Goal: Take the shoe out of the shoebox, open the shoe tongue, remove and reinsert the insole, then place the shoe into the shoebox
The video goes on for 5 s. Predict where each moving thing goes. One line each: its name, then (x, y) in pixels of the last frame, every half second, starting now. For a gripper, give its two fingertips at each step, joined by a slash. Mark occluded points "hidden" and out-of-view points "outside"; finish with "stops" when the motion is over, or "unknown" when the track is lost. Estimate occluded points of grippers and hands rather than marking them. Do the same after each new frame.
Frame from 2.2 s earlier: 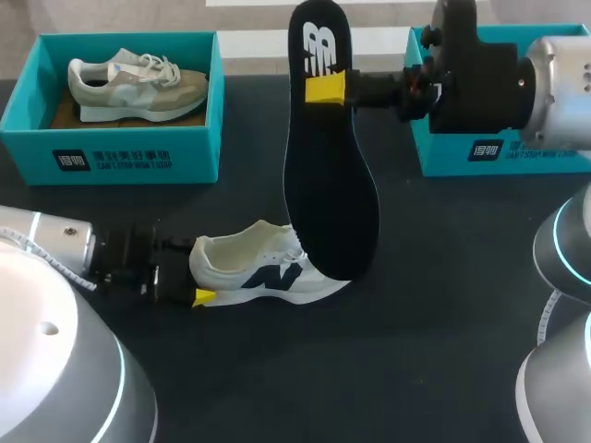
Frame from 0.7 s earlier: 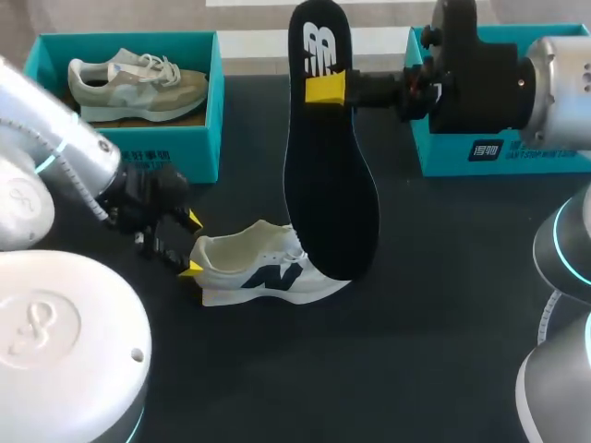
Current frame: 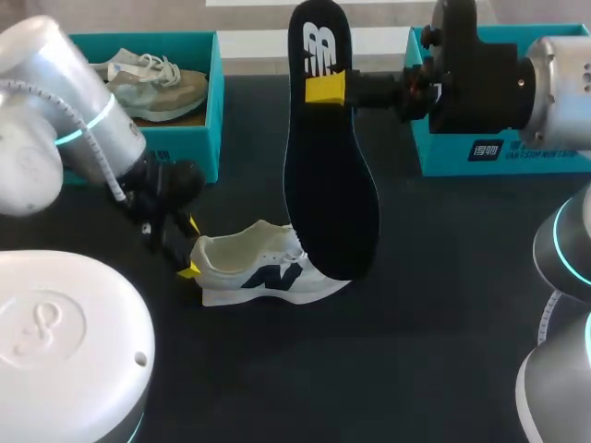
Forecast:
white sneaker with navy logo: (269, 266) (269, 266) (269, 266) (269, 266) (269, 266) (269, 266) (268, 264) (262, 259) (256, 253) (261, 255) (275, 275)
robot's left gripper: (194, 241)/(195, 276) (198, 231)/(197, 266) (205, 227)/(204, 263) (238, 215)/(235, 252) (260, 223)/(259, 246) (266, 238)/(266, 253) (264, 256)/(264, 257) (257, 242)/(256, 243) (255, 239)/(253, 239) (262, 239)/(260, 240) (286, 259)/(284, 259)

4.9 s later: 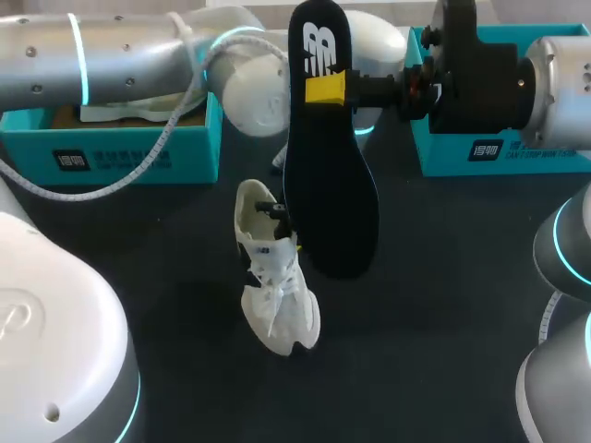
white sneaker with navy logo: (275, 272) (276, 284) (279, 290) stops
black and blue insole: (328, 148) (328, 148) (328, 148) (328, 148) (339, 131) (339, 127) (339, 123) (334, 120) (327, 118) (287, 127) (257, 125)
robot's left gripper: (282, 256)/(280, 256) (288, 270)/(286, 270) (301, 281)/(291, 279) (330, 229)/(284, 231) (323, 173)/(272, 184) (291, 127)/(242, 148) (265, 103)/(224, 134) (260, 106)/(226, 140) (241, 101)/(225, 142) (246, 104)/(243, 140) (263, 105)/(262, 130)
robot's right gripper: (305, 97)/(305, 98) (305, 97)/(305, 98) (305, 97)/(305, 98) (305, 97)/(305, 98) (322, 75)/(322, 76) (348, 66)/(348, 68) (339, 67)/(339, 69) (335, 67)/(336, 69) (329, 69)/(329, 71) (287, 81)/(287, 83) (253, 79)/(253, 81)

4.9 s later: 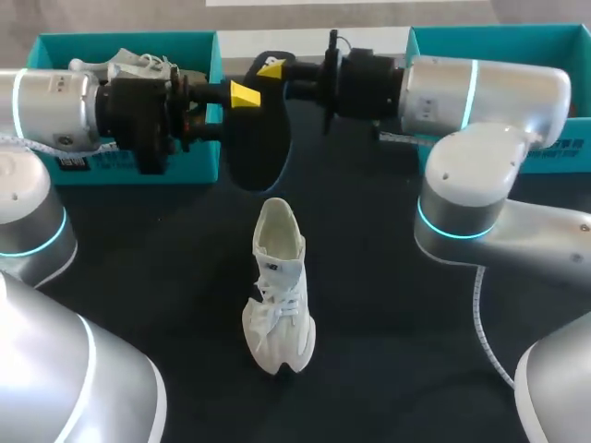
black and blue insole: (260, 124) (244, 128) (244, 123) (223, 121) (207, 122) (201, 118) (204, 142) (210, 139) (215, 137) (217, 142) (218, 145)
robot's left gripper: (259, 105)/(259, 131) (259, 110)/(259, 122) (254, 118)/(254, 121) (231, 117)/(232, 120) (215, 119)/(216, 123) (211, 117)/(212, 120) (217, 140)/(217, 144) (218, 141)/(218, 146) (222, 141)/(221, 144) stops
robot's right gripper: (259, 78)/(259, 80) (245, 82)/(245, 84) (245, 83)/(246, 85) (264, 69)/(268, 104) (303, 70)/(307, 118) (310, 66)/(314, 115) stops

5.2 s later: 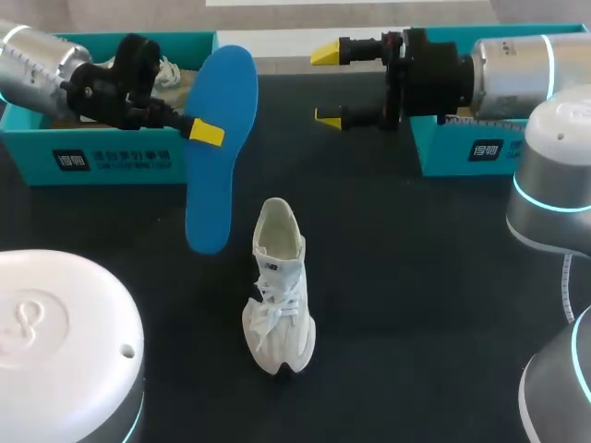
black and blue insole: (219, 145) (215, 154) (224, 158) (231, 160) stops
robot's left gripper: (223, 140)/(222, 140) (220, 140)/(219, 139) (229, 145)/(228, 143) (238, 141)/(237, 139) stops
robot's right gripper: (310, 67)/(315, 115) (307, 72)/(315, 119) (281, 82)/(308, 123) (253, 85)/(298, 123) (230, 87)/(288, 116) (219, 90)/(283, 104) (200, 100)/(263, 101) (189, 102)/(252, 103) (192, 101)/(255, 104) (201, 95)/(264, 107) (227, 101)/(284, 122)

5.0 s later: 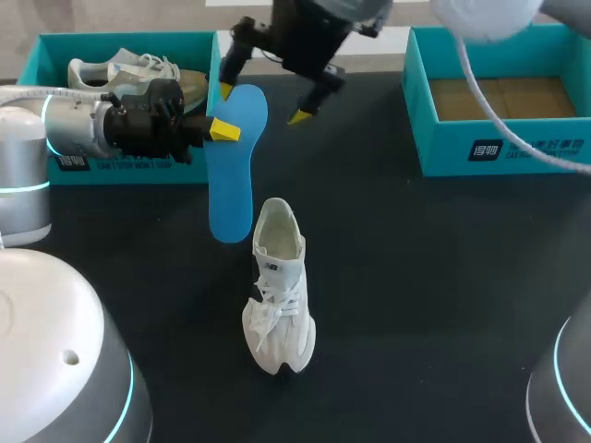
black and blue insole: (234, 160) (234, 160) (234, 160) (234, 160) (234, 160) (232, 154) (221, 127) (212, 107) (213, 109) (212, 112) (208, 133)
robot's left gripper: (239, 141)/(238, 138) (239, 141)/(238, 138) (239, 141)/(238, 138) (239, 141)/(238, 138) (239, 141)/(238, 138) (240, 141)/(239, 138) (227, 120)/(226, 120) (217, 112)/(216, 113) (222, 120)/(222, 122) (222, 122)/(222, 125) (218, 139)/(218, 143)
robot's right gripper: (227, 101)/(284, 122) (237, 100)/(285, 127) (253, 113)/(290, 143) (270, 120)/(292, 152) (281, 119)/(291, 153) stops

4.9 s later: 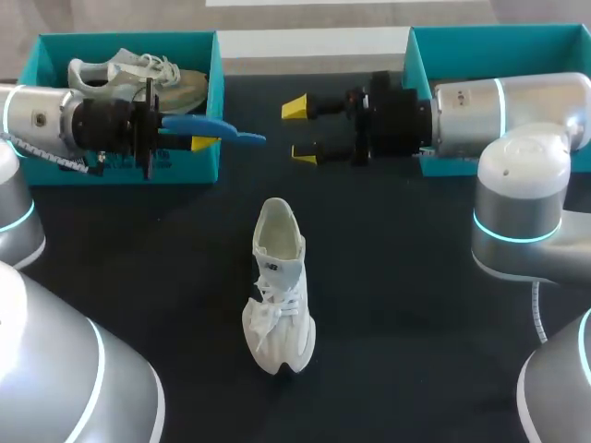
black and blue insole: (208, 129) (209, 139) (211, 141) (221, 138) (237, 132) (251, 128) (256, 129) (258, 130) (259, 131) (261, 128) (261, 118)
robot's left gripper: (219, 136)/(219, 140) (217, 141)/(217, 144) (218, 144)/(218, 146) (220, 137)/(221, 139) (245, 138)/(245, 140) (259, 134)/(259, 136) (262, 133)/(262, 135) (260, 135)/(260, 138) (259, 129)/(261, 141) (222, 117)/(225, 165) (215, 118)/(216, 170)
robot's right gripper: (282, 119)/(292, 154) (282, 119)/(292, 153) (282, 119)/(292, 154) (271, 128)/(281, 162) (248, 141)/(255, 161) (242, 148)/(246, 161) (241, 152)/(243, 159) (242, 153)/(243, 157) (244, 153)/(245, 155) (252, 151)/(252, 152) (252, 143)/(253, 143)

